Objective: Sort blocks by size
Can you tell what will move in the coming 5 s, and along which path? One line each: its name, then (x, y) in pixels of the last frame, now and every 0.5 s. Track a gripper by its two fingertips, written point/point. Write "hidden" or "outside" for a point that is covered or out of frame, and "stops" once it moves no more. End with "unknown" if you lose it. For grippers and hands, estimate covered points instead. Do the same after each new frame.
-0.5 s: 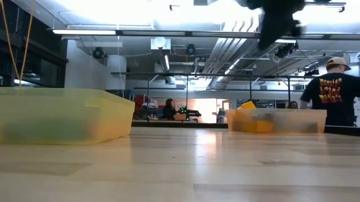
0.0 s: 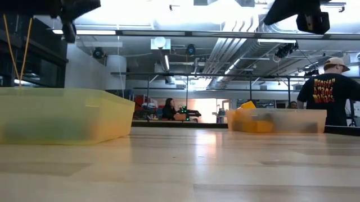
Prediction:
robot's left gripper: (102, 3)/(102, 1) (95, 19)/(95, 19) (93, 22)/(93, 22) (94, 24)/(94, 24) (94, 24)/(94, 24) (94, 24)/(94, 24) (94, 24)/(94, 24) (94, 24)/(94, 24) (94, 24)/(94, 24) (94, 28)/(94, 28) (91, 25)/(91, 25)
robot's right gripper: (266, 25)/(266, 25) (261, 15)/(261, 15) (270, 15)/(270, 15) (249, 36)/(249, 36) (258, 46)/(258, 46) (269, 37)/(269, 37) (275, 41)/(275, 41) (279, 64)/(279, 64) (282, 79)/(282, 79) (285, 51)/(285, 51) (284, 49)/(284, 49)

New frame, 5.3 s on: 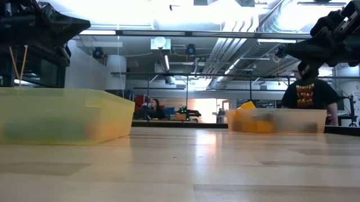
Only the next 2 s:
robot's left gripper: (91, 25)/(91, 25) (91, 45)/(91, 45) stops

